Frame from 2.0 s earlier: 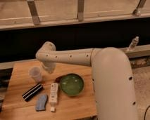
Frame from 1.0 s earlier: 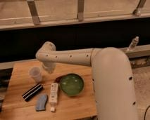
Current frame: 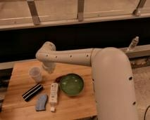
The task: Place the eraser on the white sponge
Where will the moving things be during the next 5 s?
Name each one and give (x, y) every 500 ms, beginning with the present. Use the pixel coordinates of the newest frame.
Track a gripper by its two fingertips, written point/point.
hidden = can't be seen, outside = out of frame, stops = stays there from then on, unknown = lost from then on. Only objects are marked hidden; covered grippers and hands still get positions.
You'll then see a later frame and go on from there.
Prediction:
robot's right gripper: (49, 73)/(51, 72) (49, 73)/(51, 72) (46, 71)/(47, 70) (34, 74)/(34, 73) (32, 79)/(35, 69) (26, 85)/(30, 69) (26, 85)/(30, 69) (22, 85)/(23, 70) (19, 91)/(18, 75) (22, 96)/(19, 81) (23, 97)/(20, 83)

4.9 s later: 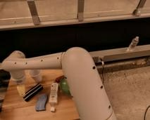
black eraser with white stripes: (33, 92) (33, 92) (33, 92) (33, 92) (33, 92) (33, 92) (33, 92) (33, 92) (32, 92) (28, 89) (27, 89)
robot's right gripper: (22, 97)/(19, 82) (30, 103)/(28, 88) (32, 101)/(29, 87) (33, 101)/(30, 88) (32, 97)/(31, 92) (32, 95)/(31, 94) (32, 95)/(31, 94) (32, 95)/(31, 94) (32, 94)/(32, 94) (28, 92)/(27, 91) (25, 90)/(24, 89)

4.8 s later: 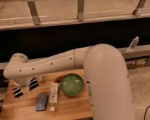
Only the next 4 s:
black eraser with white stripes: (26, 88) (30, 91) (34, 97) (36, 101) (37, 101) (37, 101) (34, 98) stops
robot's right gripper: (24, 91)/(24, 89) (28, 92)/(28, 91) (33, 100)/(33, 99) (35, 103)/(35, 102) (35, 105)/(35, 102) (36, 108)/(34, 98) (34, 108)/(31, 92) (35, 108)/(32, 91) (37, 105)/(35, 87)

